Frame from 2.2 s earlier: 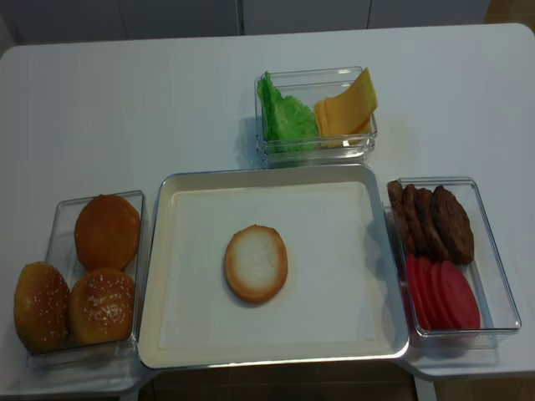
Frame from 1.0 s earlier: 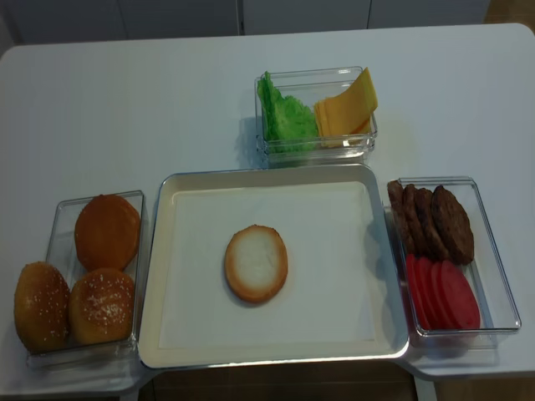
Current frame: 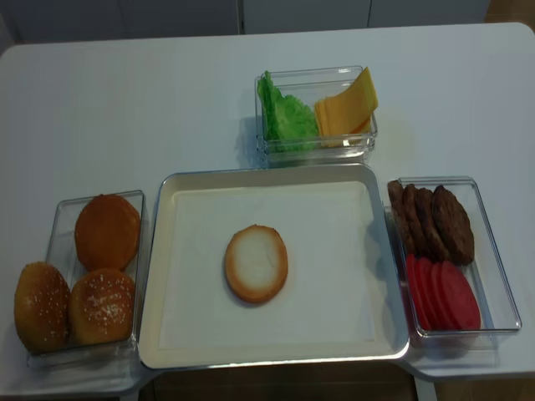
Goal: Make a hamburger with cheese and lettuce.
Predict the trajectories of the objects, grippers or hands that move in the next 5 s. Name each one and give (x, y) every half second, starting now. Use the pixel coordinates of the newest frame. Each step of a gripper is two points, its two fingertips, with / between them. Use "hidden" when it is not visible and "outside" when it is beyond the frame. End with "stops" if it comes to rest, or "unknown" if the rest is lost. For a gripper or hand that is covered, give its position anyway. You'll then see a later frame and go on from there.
black robot gripper: outside outside (512, 227)/(520, 230) (439, 156)/(451, 156) (340, 96)/(357, 94) (285, 84)/(303, 81) (270, 86)/(289, 84) (263, 93)/(282, 91) (264, 98)/(277, 96) (267, 98)/(273, 97) (268, 94)/(273, 93)

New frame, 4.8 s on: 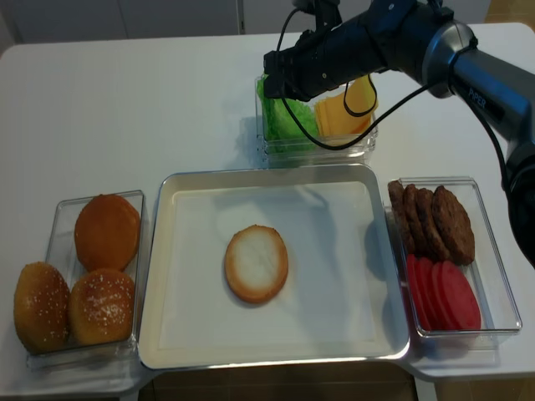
green lettuce leaf: (275, 111) (275, 108) (276, 102) (282, 82) (298, 80) (314, 126) (312, 180) (304, 213) (294, 218) (291, 221) (282, 227)
black robot gripper: (267, 96)/(273, 95) (268, 90)/(273, 90) (269, 84)/(274, 83) (278, 58)/(283, 57) (295, 47)/(300, 46) (311, 92)/(316, 92) (308, 150)/(313, 150) (299, 186)/(304, 185) (289, 190)/(294, 190) (284, 193)/(289, 193) (272, 200)/(277, 199)

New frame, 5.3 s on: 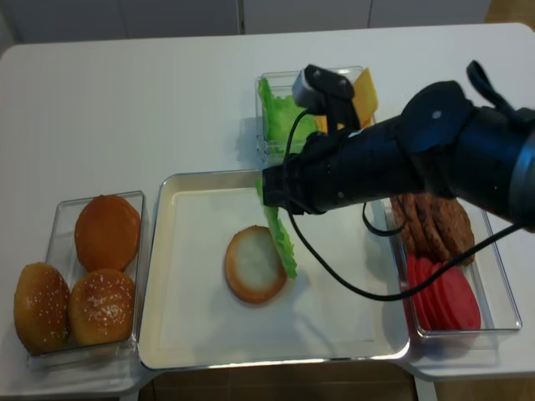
green lettuce leaf: (278, 231) (274, 238) (270, 245) (267, 252) (255, 258) stops
black robot gripper: (266, 204)/(271, 203) (257, 214)/(262, 213) (249, 225)/(254, 223) (242, 233)/(248, 230) (232, 234)/(254, 224) (254, 229)/(273, 218) (344, 245)/(359, 236) (434, 261)/(445, 253) (523, 277)/(532, 271) outside outside

